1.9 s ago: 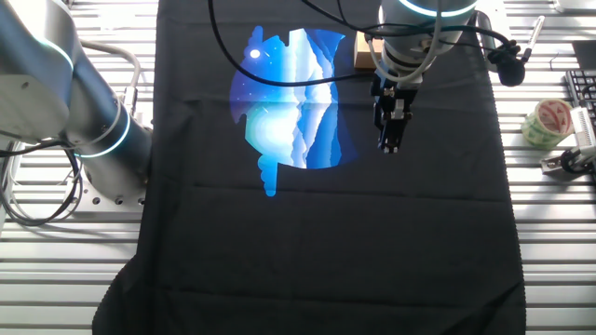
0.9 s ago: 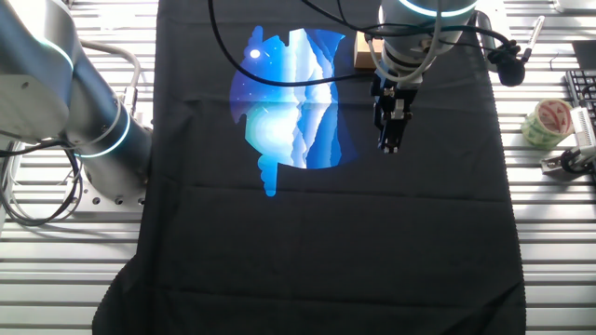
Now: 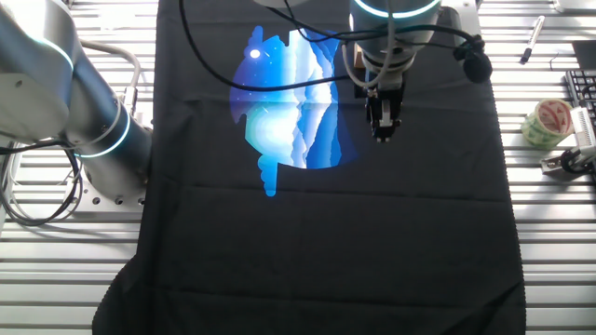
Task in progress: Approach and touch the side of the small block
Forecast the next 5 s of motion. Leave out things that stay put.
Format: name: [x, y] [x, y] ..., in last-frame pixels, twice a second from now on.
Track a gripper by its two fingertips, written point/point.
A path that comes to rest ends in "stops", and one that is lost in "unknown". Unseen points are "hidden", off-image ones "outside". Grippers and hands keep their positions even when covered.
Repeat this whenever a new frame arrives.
gripper: [380, 112]/[382, 140] [382, 126]/[382, 127] [382, 127]/[382, 127] [379, 128]/[379, 128] [378, 128]/[378, 128] [376, 131]/[376, 131] [375, 131]/[375, 131] [375, 131]/[375, 131] [375, 127]/[375, 127] stops

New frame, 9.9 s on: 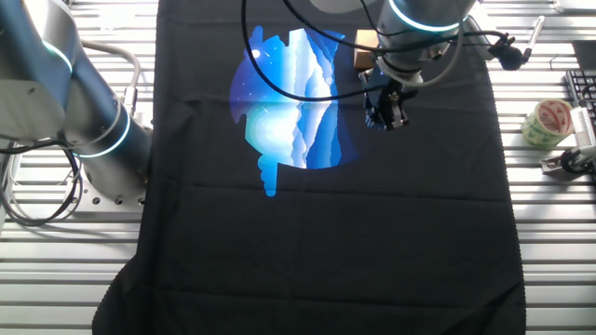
gripper: [373, 126]/[373, 126] [372, 125]/[372, 125] [372, 125]/[372, 125] [373, 126]/[373, 126] [371, 128]/[371, 128] [369, 133]/[369, 133] [365, 135]/[365, 135] [363, 132]/[363, 132] [364, 127]/[364, 127] [363, 120]/[363, 120] [364, 111]/[364, 111]

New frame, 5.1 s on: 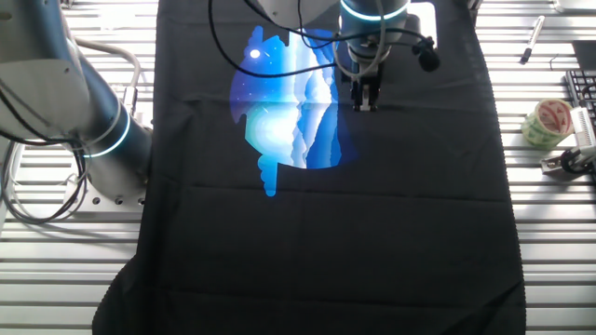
gripper: [364, 110]/[364, 110] [366, 104]/[366, 104] [368, 97]/[368, 97] [368, 91]/[368, 91] [370, 86]/[370, 86] [370, 83]/[370, 83] [371, 78]/[371, 78] [371, 76]/[371, 76] stops

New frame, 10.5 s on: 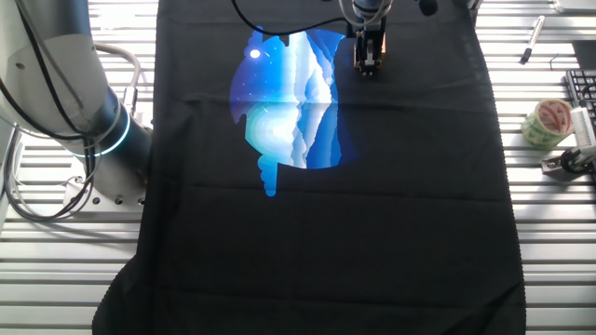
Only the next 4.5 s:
gripper: [367, 69]/[368, 76] [367, 70]/[368, 77] [367, 70]/[367, 77] [367, 67]/[368, 80] [367, 67]/[368, 81] [367, 71]/[368, 78] [367, 74]/[367, 75] [367, 74]/[367, 74] [369, 70]/[369, 70] [370, 63]/[370, 63]

